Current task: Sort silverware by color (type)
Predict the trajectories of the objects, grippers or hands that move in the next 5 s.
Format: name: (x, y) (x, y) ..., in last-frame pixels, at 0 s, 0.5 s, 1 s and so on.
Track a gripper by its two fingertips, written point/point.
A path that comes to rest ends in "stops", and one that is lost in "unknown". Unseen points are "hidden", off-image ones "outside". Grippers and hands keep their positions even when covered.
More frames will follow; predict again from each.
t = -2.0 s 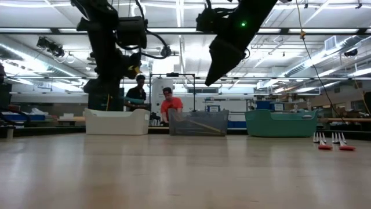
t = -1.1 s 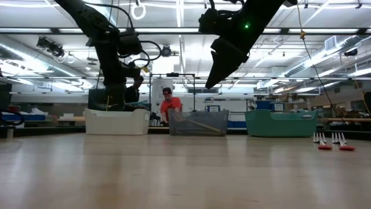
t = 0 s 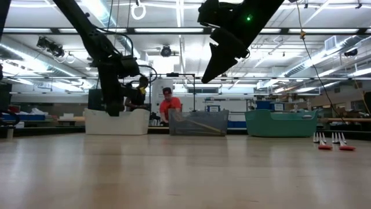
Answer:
robot's left gripper: (116, 123)/(117, 123) (115, 128)/(116, 129) (118, 117)/(118, 119) (116, 104)/(115, 107) (102, 105)/(96, 106) (88, 101)/(78, 103) (45, 97)/(26, 98) (22, 92)/outside outside outside outside
robot's right gripper: (204, 82)/(206, 81) (204, 82)/(206, 81) (204, 82)/(206, 81) (204, 82)/(206, 81) (204, 82)/(206, 81) (205, 83)/(207, 81) (205, 82)/(207, 81) (205, 79)/(207, 79) (205, 79)/(207, 78) (203, 77)/(205, 76) (201, 75)/(203, 75)

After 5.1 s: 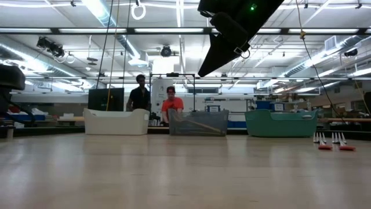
teal plastic knife: hidden hidden hidden hidden hidden (75, 118) (88, 104) (105, 97) (117, 95) (121, 96) (121, 95)
robot's left gripper: outside outside outside outside (33, 125)/(32, 125) (65, 114)/(64, 115) (75, 103)/(74, 103) (98, 92)/(97, 93) (112, 95)/(112, 95) stops
robot's right gripper: (201, 75)/(203, 75) (200, 75)/(203, 74) (200, 75)/(202, 74) (200, 74)/(202, 74) (199, 74)/(201, 74) (199, 74)/(201, 74) (199, 73)/(201, 73) (197, 72)/(199, 72) (194, 69)/(196, 69) (189, 62)/(192, 63) (190, 72)/(192, 72)

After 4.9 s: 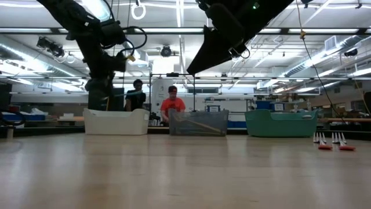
teal plastic knife: (121, 95) (123, 94) (125, 103) hidden hidden hidden hidden hidden hidden hidden hidden
robot's left gripper: (113, 97)/(112, 97) (116, 97)/(116, 98) (118, 107)/(118, 107) (112, 120)/(112, 120) (107, 127)/(108, 128) (116, 109)/(118, 111) (139, 91)/(140, 92) (147, 88)/(148, 87) (153, 82)/(153, 82) (142, 90)/(139, 88) (141, 91)/(139, 88)
robot's right gripper: (190, 72)/(193, 72) (189, 71)/(192, 71) (189, 69)/(191, 70) (189, 68)/(191, 69) (188, 68)/(191, 68) (189, 68)/(192, 68) (190, 70)/(193, 71) (214, 97)/(216, 95) (241, 106)/(241, 103) (271, 104)/(270, 102) (316, 115)/(311, 115)

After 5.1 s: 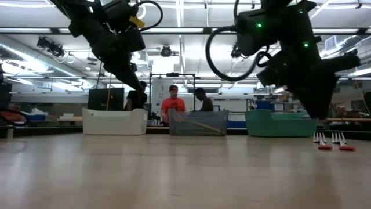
red-handled fork: (343, 143) (343, 143) (343, 143) (332, 136) (305, 118) (277, 100) (275, 97) (273, 95) (265, 86) (251, 75) (240, 63)
red-handled fork: (322, 142) (322, 142) (322, 142) (320, 142) (313, 142) (307, 141) stops
robot's left gripper: (141, 91)/(139, 88) (145, 88)/(143, 86) (142, 90)/(140, 88) (136, 94)/(135, 91) (117, 103)/(115, 101) (120, 102)/(118, 100) (123, 101)/(122, 98) (124, 101)/(123, 98) (147, 79)/(143, 77) (174, 54)/(169, 52) (205, 28)/(202, 24)
robot's right gripper: (324, 118)/(317, 117) (353, 137)/(339, 136) (352, 143)/(337, 141) (351, 149)/(345, 148) (338, 139)/(338, 139) (282, 105)/(281, 105) (270, 90)/(270, 89) (273, 93)/(273, 93) (269, 94)/(268, 94) (256, 84)/(256, 84) (233, 50)/(232, 51)

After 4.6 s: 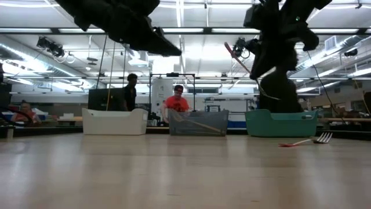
red-handled fork: (249, 73) (238, 60) (228, 48) (219, 46) (210, 58) (211, 59) (206, 72) (177, 127) (148, 138) (136, 142) (136, 142)
robot's left gripper: (180, 53)/(174, 52) (208, 24)/(205, 20) (217, 16)/(216, 9) (224, 15)/(224, 7) (225, 18)/(225, 12) (225, 12)/(225, 11) (225, 21)/(225, 20) (224, 34)/(224, 34) (181, 106)/(181, 106) (161, 105)/(162, 105) (140, 115)/(149, 113)
robot's right gripper: (252, 79)/(252, 79) (228, 44)/(228, 44) (222, 27)/(221, 28) (216, 51)/(216, 51) (208, 53)/(207, 53) (208, 54)/(207, 54) (210, 58)/(208, 59) (218, 51)/(215, 54) (232, 73)/(230, 75) (230, 81)/(232, 81) (228, 77)/(229, 78)

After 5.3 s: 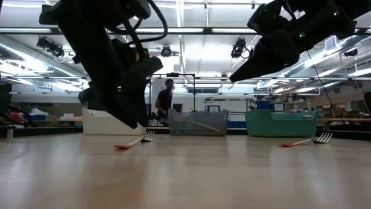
red-handled fork: (136, 142) (134, 142) (133, 141) (137, 140) (168, 134) (210, 119) (231, 102) (241, 92) (244, 87) (248, 92) (258, 97)
robot's left gripper: (135, 126)/(145, 125) (140, 136)/(151, 137) (127, 146)/(139, 148) (135, 148)/(136, 149) (180, 130)/(181, 130) (215, 121)/(215, 121) (240, 99)/(240, 98) (246, 89)/(247, 88) (249, 83)/(250, 82) (245, 85)/(250, 80) (226, 99)/(233, 97)
robot's right gripper: (231, 80)/(230, 80) (238, 87)/(234, 87) (241, 87)/(236, 87) (244, 86)/(238, 86) (251, 99)/(245, 95) (260, 105)/(254, 98) (256, 98)/(251, 89) (250, 95)/(247, 88) (247, 92)/(246, 90) (251, 97)/(251, 97) (260, 103)/(260, 103)

